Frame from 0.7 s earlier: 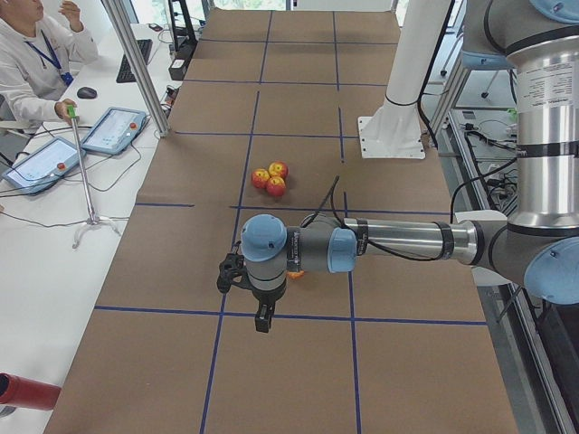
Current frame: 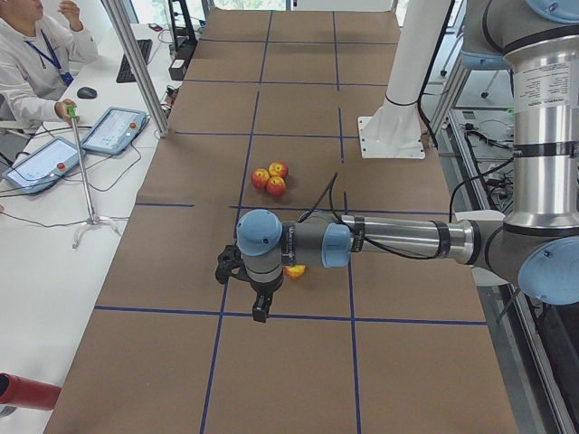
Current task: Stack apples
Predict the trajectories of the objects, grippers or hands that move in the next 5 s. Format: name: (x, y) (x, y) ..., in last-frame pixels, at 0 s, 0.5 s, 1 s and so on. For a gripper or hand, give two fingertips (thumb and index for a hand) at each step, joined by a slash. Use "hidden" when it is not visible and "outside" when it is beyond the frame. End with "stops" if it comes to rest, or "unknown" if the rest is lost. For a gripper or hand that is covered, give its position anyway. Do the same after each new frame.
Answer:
red-yellow apple: (295, 267) (295, 267) (295, 267) (295, 267) (295, 267) (295, 267) (291, 241) (285, 205) (279, 168) (276, 165) (273, 164)
robot gripper: (260, 321)/(263, 308) (265, 303)/(269, 290) (271, 286)/(275, 272) (276, 277)/(280, 264) (280, 279)/(284, 265) (285, 280)/(287, 266) (282, 253)/(285, 240) (277, 215)/(280, 204) (272, 178)/(274, 167) (269, 174)/(272, 164) (267, 173)/(270, 163)
hand on the left: (71, 106)/(76, 106) (70, 106)/(75, 105) (69, 106)/(74, 105) (67, 103)/(72, 103) (65, 99)/(68, 100) (62, 94)/(65, 98) outside outside outside outside outside
hand on the right: (60, 10)/(61, 4) (57, 12)/(57, 7) (55, 15)/(52, 10) (53, 16)/(50, 12) outside outside outside outside (33, 29)/(38, 17) stops

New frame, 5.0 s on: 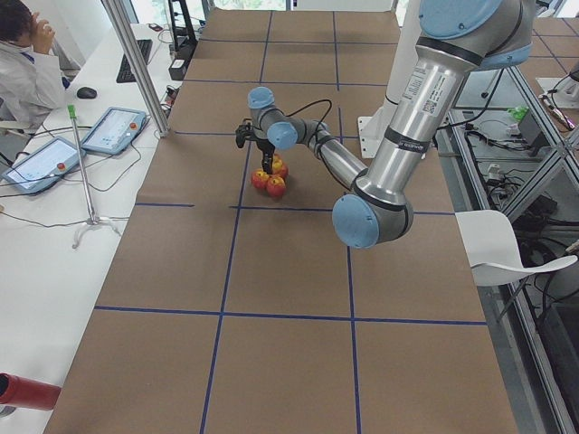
robot gripper: (267, 173)/(270, 163) (266, 174)/(268, 164) (264, 175)/(267, 165) (260, 173)/(263, 164) (255, 170)/(257, 161) (240, 199)/(244, 190) (218, 254)/(224, 243) (213, 283)/(220, 271) (213, 303)/(219, 291) (218, 302)/(225, 293) (223, 301)/(231, 295)
hand on the right: (33, 26)/(36, 14) (32, 25)/(35, 13) (31, 25)/(35, 12) (32, 25)/(35, 13) (33, 27)/(37, 15) (34, 27)/(38, 16) (35, 27)/(39, 16) (30, 28)/(34, 17) (25, 28)/(29, 18) (23, 26)/(26, 16) (21, 24)/(23, 13)

